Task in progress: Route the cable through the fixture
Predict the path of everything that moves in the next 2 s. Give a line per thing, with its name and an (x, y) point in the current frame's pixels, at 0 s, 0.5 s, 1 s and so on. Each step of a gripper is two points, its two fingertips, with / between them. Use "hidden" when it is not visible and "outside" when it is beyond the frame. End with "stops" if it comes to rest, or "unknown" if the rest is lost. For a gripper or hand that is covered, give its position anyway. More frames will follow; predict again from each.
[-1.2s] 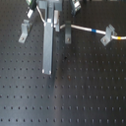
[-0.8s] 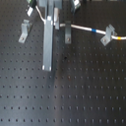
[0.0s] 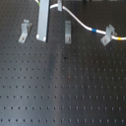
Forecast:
white cable with colored bands: (79, 21) (79, 23) (79, 25) (79, 28) (80, 30)
robot gripper: (60, 11)/(60, 7) (58, 14)/(58, 10) (57, 17)/(58, 13) (57, 20)/(58, 16) (57, 23)/(58, 19)

